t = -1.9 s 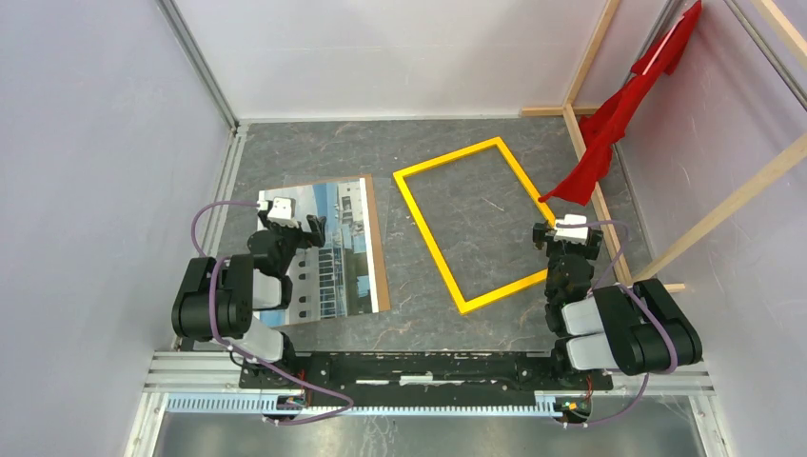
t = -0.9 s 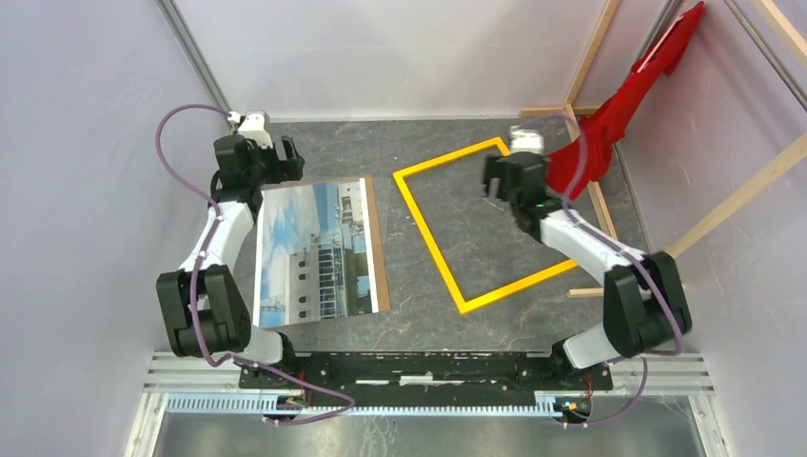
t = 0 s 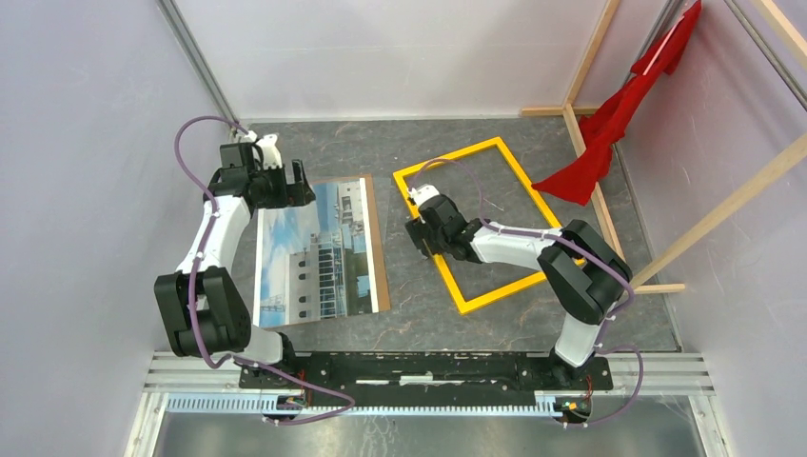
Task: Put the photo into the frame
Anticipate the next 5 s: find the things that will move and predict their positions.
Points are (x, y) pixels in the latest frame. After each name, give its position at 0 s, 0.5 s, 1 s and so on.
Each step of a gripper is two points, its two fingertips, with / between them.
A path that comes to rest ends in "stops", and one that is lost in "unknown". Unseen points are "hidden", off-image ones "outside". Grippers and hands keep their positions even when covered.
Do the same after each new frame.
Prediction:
yellow wooden picture frame: (484, 220) (484, 220) (467, 209) (417, 197) (386, 197) (394, 194) (409, 189) (427, 186) (446, 191) (444, 224) (449, 236)
robot's left gripper: (283, 198)/(313, 196) (294, 201)/(323, 202) (301, 207)/(328, 211) (306, 207)/(332, 211) (309, 191)/(335, 196) (343, 146)/(371, 157) (366, 138)/(395, 148) (367, 134)/(398, 144) (353, 176)/(382, 187) (342, 195)/(371, 209) (342, 194)/(370, 208)
robot's right gripper: (422, 246)/(445, 233) (429, 250)/(438, 245) (415, 224)/(419, 223) (371, 183)/(376, 184) (360, 172)/(363, 175) (381, 160)/(384, 165) (400, 150)/(414, 158) (426, 143)/(437, 143) (475, 151)/(483, 150) (501, 213)/(509, 213) (509, 233)/(516, 233)

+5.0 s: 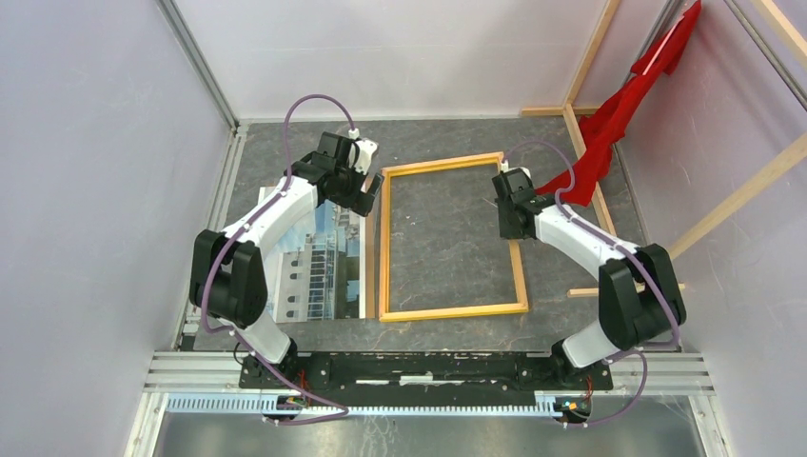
robot's left gripper: (341, 194)/(370, 208) (328, 191)/(358, 203) (303, 192)/(333, 202) (237, 195)/(271, 197) (219, 225)/(254, 226) (208, 229)/(242, 230) (215, 234)/(247, 235) (218, 232)/(248, 233) (220, 232)/(249, 233) (226, 228)/(254, 231) (226, 228)/(254, 231)
robot's right gripper: (509, 233)/(516, 233) (513, 237)/(520, 236) (510, 231)/(537, 228) (377, 208)/(405, 199) (352, 242)/(378, 234) (361, 232)/(389, 228) (358, 220)/(386, 220) (350, 213)/(375, 217) (348, 213)/(370, 218) (347, 218)/(370, 219) (344, 221)/(368, 216)

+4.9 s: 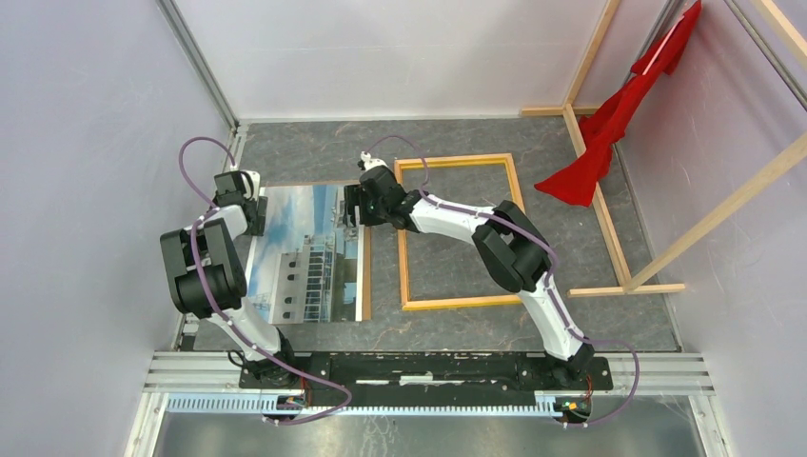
yellow wooden picture frame: (463, 231) (463, 231) (463, 231) (463, 231) (463, 231) (463, 231) (463, 231) (458, 231) (443, 236) (433, 239) (432, 239)
clear plastic sheet: (306, 251) (306, 249) (308, 245) (313, 240) (337, 231) (437, 205) (476, 202) (478, 202) (469, 204) (461, 203) (444, 197)
robot's left gripper: (226, 228)/(254, 231) (226, 228)/(254, 231) (226, 228)/(253, 230) (226, 228)/(253, 230) (231, 226)/(264, 231) (333, 184)/(361, 201) (388, 210)/(413, 225) (389, 224)/(402, 231) (379, 224)/(388, 230) (357, 218)/(377, 232) (313, 171)/(341, 180)
robot's right gripper: (344, 221)/(368, 217) (339, 218)/(362, 212) (327, 205)/(344, 205) (330, 218)/(339, 220) (367, 192)/(367, 192) (493, 170)/(493, 170) (528, 166)/(528, 166) (529, 167)/(529, 167) (520, 165)/(520, 165) (512, 171)/(512, 171) (491, 158)/(491, 158)

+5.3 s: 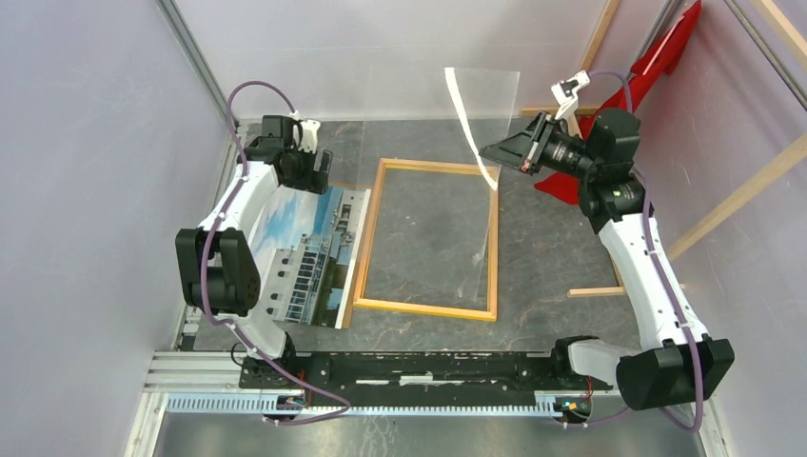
clear plastic sheet: (426, 189) (426, 210) (426, 230) (428, 234) (430, 237) stops
robot's left gripper: (296, 181)/(326, 188) (287, 197)/(317, 203) (290, 204)/(319, 209) (311, 220)/(339, 229) (323, 224)/(350, 236) (324, 228)/(350, 241) stops
robot's right gripper: (482, 150)/(482, 150) (466, 207)/(466, 207) (464, 211)/(464, 211) (462, 212)/(467, 216) (461, 230)/(475, 240) (458, 241)/(482, 249) (465, 249)/(495, 254) (458, 278)/(482, 285) (452, 279)/(469, 286) (450, 281)/(462, 286) (449, 273)/(458, 280)

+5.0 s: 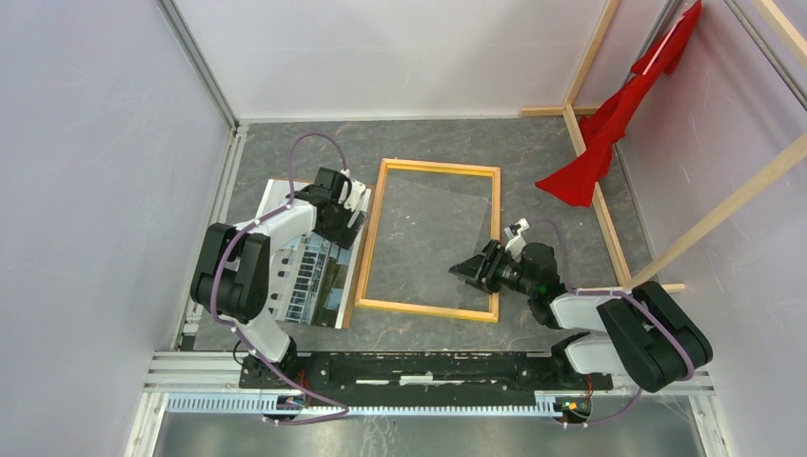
robot's right gripper: (449, 270)/(457, 277) (448, 259)/(450, 261) (457, 242)/(458, 243) (466, 248)/(466, 248) (471, 237)/(471, 237) (472, 239)/(472, 239) (471, 240)/(471, 240) (467, 230)/(467, 230) stops

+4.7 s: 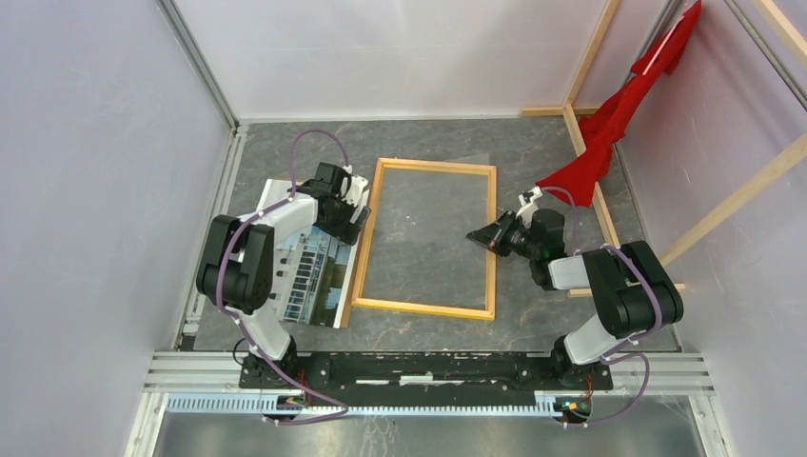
yellow wooden picture frame: (430, 237) (429, 236) (429, 235) (429, 235) (429, 235) (434, 235) (438, 235) (439, 235) (439, 235) (440, 235) (450, 234)
clear plastic sheet: (429, 231) (428, 232) (429, 235) (429, 235) (429, 235) (434, 235) (438, 235) (439, 235) (439, 235) (440, 235) (450, 234)
robot's left gripper: (330, 228)/(355, 241) (330, 227)/(355, 240) (330, 227)/(355, 240) (330, 227)/(355, 240) (330, 227)/(355, 240) (339, 228)/(363, 243) (347, 217)/(371, 234) (257, 185)/(290, 192) (209, 229)/(243, 229) (202, 238)/(236, 239) (209, 237)/(242, 238)
robot's right gripper: (467, 236)/(467, 236) (464, 232)/(467, 234) (454, 226)/(476, 232) (457, 226)/(486, 229) (460, 220)/(491, 222) (478, 216)/(509, 221) (478, 219)/(509, 223) (414, 221)/(445, 217) (326, 242)/(355, 232) (338, 243)/(368, 234) (348, 240)/(378, 232)

